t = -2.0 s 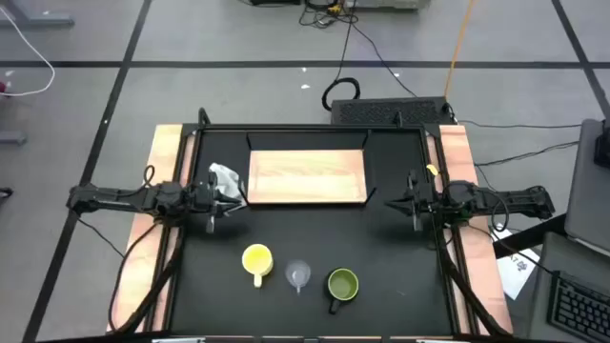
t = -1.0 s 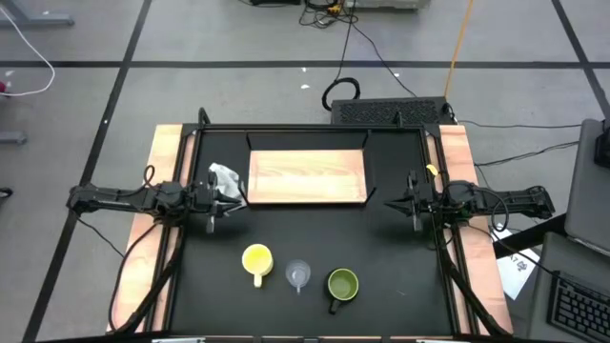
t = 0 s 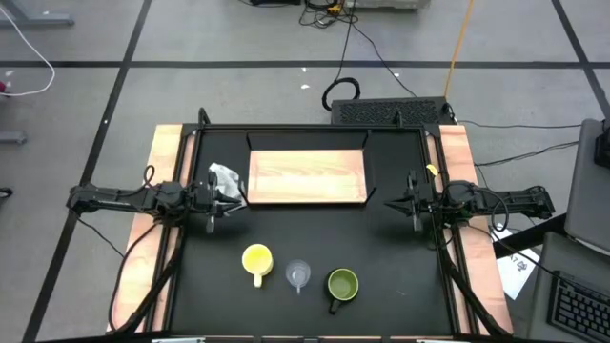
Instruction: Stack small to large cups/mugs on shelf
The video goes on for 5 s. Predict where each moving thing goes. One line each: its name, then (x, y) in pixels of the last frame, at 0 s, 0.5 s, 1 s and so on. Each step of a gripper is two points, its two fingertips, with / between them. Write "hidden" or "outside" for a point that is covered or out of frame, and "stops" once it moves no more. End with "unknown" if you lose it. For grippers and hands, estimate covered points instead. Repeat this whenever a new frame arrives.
right gripper: (384, 204)/(384, 202) (384, 204)/(384, 202) (384, 204)/(384, 202) (384, 204)/(384, 202) (384, 204)/(384, 202) (384, 203)/(384, 202) (384, 202)/(384, 201) (386, 200)/(386, 198) (382, 203)/(382, 201) (369, 217)/(369, 215) (357, 234)/(356, 232)

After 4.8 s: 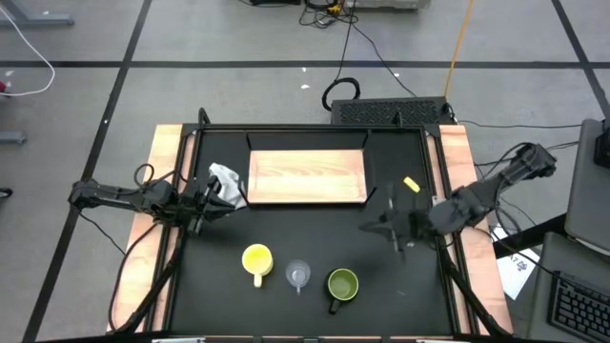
right gripper: (359, 229)/(358, 227) (354, 243)/(353, 241) (349, 254)/(347, 246) (347, 260)/(343, 242) (346, 267)/(341, 247) (344, 275)/(340, 255) (343, 281)/(338, 261) (343, 282)/(338, 262) (343, 281)/(338, 266) (343, 277)/(340, 270) (343, 272)/(341, 268)

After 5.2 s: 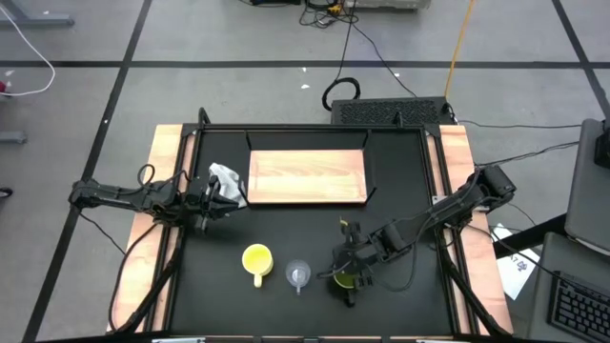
black mug with green interior: (345, 280) (344, 269) (344, 258) (336, 244) (319, 224) (302, 204) (291, 183) (297, 175) (303, 176) stops
right gripper: (342, 270)/(340, 266) (341, 258)/(340, 254) (340, 247)/(339, 243) (333, 232)/(332, 229) (317, 213)/(317, 209) (300, 194)/(301, 190) (290, 172)/(291, 168) (297, 164)/(298, 161) (303, 166)/(304, 162) stops

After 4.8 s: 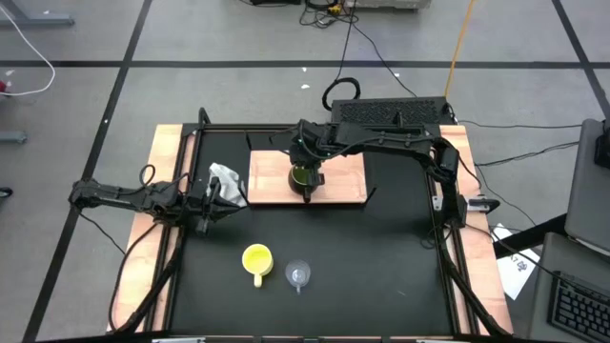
right gripper: (304, 170)/(305, 166) (303, 170)/(304, 166) (301, 170)/(302, 167) (308, 172)/(309, 168) (309, 176)/(311, 165) (307, 178)/(310, 160) (304, 176)/(307, 156) (304, 171)/(308, 152) (327, 180)/(332, 159) (346, 199)/(349, 186) (366, 219)/(366, 213)

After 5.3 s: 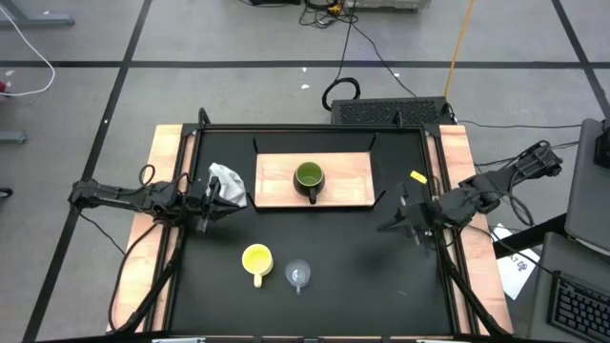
left gripper: (238, 208)/(238, 206) (238, 208)/(238, 206) (238, 209)/(238, 207) (238, 210)/(238, 208) (238, 210)/(238, 208) (238, 210)/(238, 208) (236, 201)/(236, 199) (238, 190)/(238, 188) (256, 174)/(256, 172) (274, 157)/(274, 155) (292, 144)/(292, 142)

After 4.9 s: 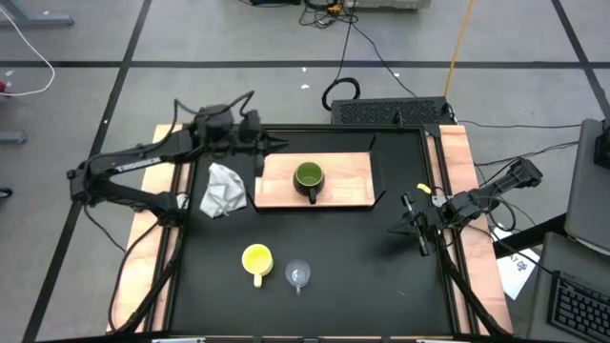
left gripper: (289, 144)/(289, 142) (305, 144)/(304, 141) (308, 143)/(307, 140) (308, 147)/(307, 140) (306, 159)/(304, 143) (305, 167)/(303, 148) (305, 171)/(303, 153) (304, 176)/(302, 159) (303, 176)/(301, 161) (303, 173)/(302, 165) (304, 173)/(303, 169)

